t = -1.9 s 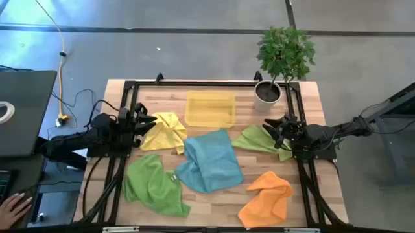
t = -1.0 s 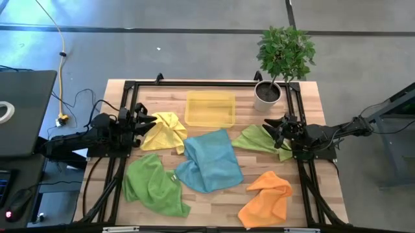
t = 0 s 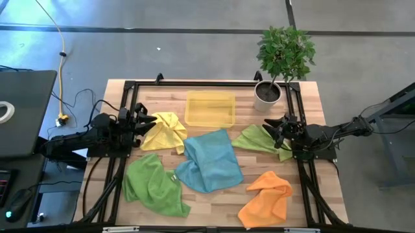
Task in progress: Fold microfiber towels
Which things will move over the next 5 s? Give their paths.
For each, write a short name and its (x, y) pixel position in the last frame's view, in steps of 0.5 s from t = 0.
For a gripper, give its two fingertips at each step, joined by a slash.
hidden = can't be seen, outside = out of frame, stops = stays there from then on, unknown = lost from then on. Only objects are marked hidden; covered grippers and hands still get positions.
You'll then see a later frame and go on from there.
robot's left gripper: (157, 119)/(157, 123) (157, 119)/(157, 123) (157, 119)/(157, 123) (157, 119)/(157, 123) (157, 119)/(157, 123) (155, 116)/(154, 120) (140, 107)/(139, 112) (162, 101)/(161, 106) (199, 120)/(199, 124) (207, 142)/(208, 146) (201, 158)/(202, 162)

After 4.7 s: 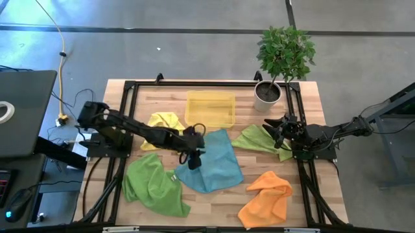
robot's left gripper: (204, 149)/(205, 153) (197, 162)/(197, 166) (192, 169)/(193, 173) (185, 180)/(185, 184) (188, 166)/(188, 171) (200, 150)/(201, 154) (191, 151)/(192, 155) (191, 151)/(192, 155) (175, 146)/(176, 151) (171, 149)/(171, 153) (169, 150)/(169, 154)
robot's right gripper: (262, 125)/(264, 120) (262, 125)/(264, 120) (262, 125)/(264, 120) (262, 124)/(264, 120) (265, 119)/(266, 117) (267, 118)/(267, 114) (258, 120)/(259, 115) (239, 134)/(242, 128) (233, 144)/(237, 140) (241, 146)/(244, 141) (265, 141)/(270, 137)

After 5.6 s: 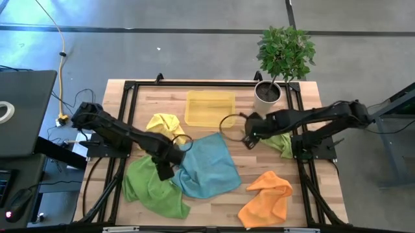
green towel with tag: (154, 187) (154, 187) (152, 188) (143, 191) (142, 188) (141, 180) stops
orange towel: (267, 201) (267, 201) (271, 199) (286, 192) stops
robot's left gripper: (160, 163)/(162, 167) (163, 191)/(163, 195) (161, 207)/(162, 212) (130, 215)/(131, 220) (136, 193)/(137, 197) (130, 177)/(132, 182) (135, 170)/(138, 174) (161, 148)/(165, 151) (166, 134)/(169, 138) (157, 133)/(160, 135) (142, 123)/(145, 124)
robot's right gripper: (247, 139)/(252, 135) (247, 194)/(249, 188) (261, 210)/(263, 204) (294, 202)/(296, 196) (270, 196)/(272, 189) (250, 175)/(253, 169) (243, 158)/(246, 152) (231, 144)/(234, 138) (215, 148)/(217, 142) (218, 146)/(221, 140) (219, 148)/(222, 143)

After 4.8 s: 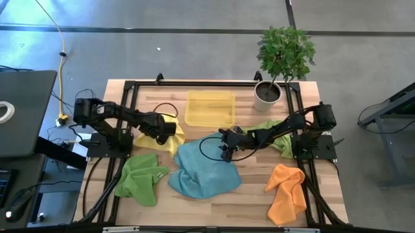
blue towel: (205, 167) (205, 168) (206, 171) (208, 175) stops
yellow towel: (161, 135) (160, 129) (159, 126) stops
robot's left gripper: (146, 129)/(149, 131) (136, 116)/(140, 117) (151, 112)/(154, 114) (170, 131)/(173, 134) (178, 154)/(179, 157) stops
robot's right gripper: (219, 147)/(222, 142) (220, 151)/(222, 147) (226, 162)/(228, 157) (236, 166)/(238, 161) (239, 153)/(241, 148) (238, 151)/(240, 145) (240, 148)/(242, 143) (239, 150)/(241, 145) (236, 151)/(239, 145) (238, 151)/(240, 146) (240, 150)/(240, 150)

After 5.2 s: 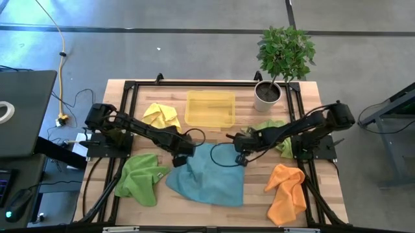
blue towel: (207, 175) (209, 158) (210, 144) (214, 146) (217, 157) (216, 162) (216, 161) (215, 161) (216, 163) stops
robot's left gripper: (177, 147)/(177, 148) (177, 137)/(177, 137) (179, 123)/(179, 123) (179, 135)/(179, 136) (183, 153)/(183, 153) (182, 164)/(182, 165) (173, 153)/(173, 153) (171, 146)/(171, 146) (178, 157)/(178, 157) (179, 170)/(179, 170) (180, 175)/(180, 175)
robot's right gripper: (238, 148)/(238, 148) (240, 137)/(240, 137) (248, 125)/(248, 125) (253, 137)/(253, 137) (255, 150)/(255, 150) (257, 161)/(257, 161) (251, 145)/(251, 145) (248, 130)/(248, 130) (247, 144)/(247, 144) (250, 160)/(250, 160) (251, 164)/(251, 161)

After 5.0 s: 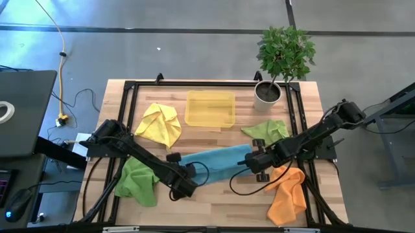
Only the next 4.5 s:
blue towel: (216, 165) (216, 165) (216, 165) (216, 165) (216, 166) (218, 173) (218, 173) (217, 174) (217, 174) (220, 171)
robot's left gripper: (180, 175)/(180, 175) (180, 182)/(180, 186) (178, 181)/(179, 189) (178, 170)/(179, 177) (179, 176)/(180, 183) (187, 188)/(189, 195) (187, 186)/(189, 193) (186, 182)/(188, 190) (185, 182)/(188, 189) (187, 174)/(191, 180)
robot's right gripper: (251, 164)/(251, 161) (251, 167)/(251, 162) (254, 165)/(254, 160) (242, 163)/(244, 158) (246, 167)/(248, 163) (246, 160)/(249, 156) (251, 161)/(257, 156) (248, 162)/(252, 160) (251, 161)/(251, 160) (256, 155)/(256, 155)

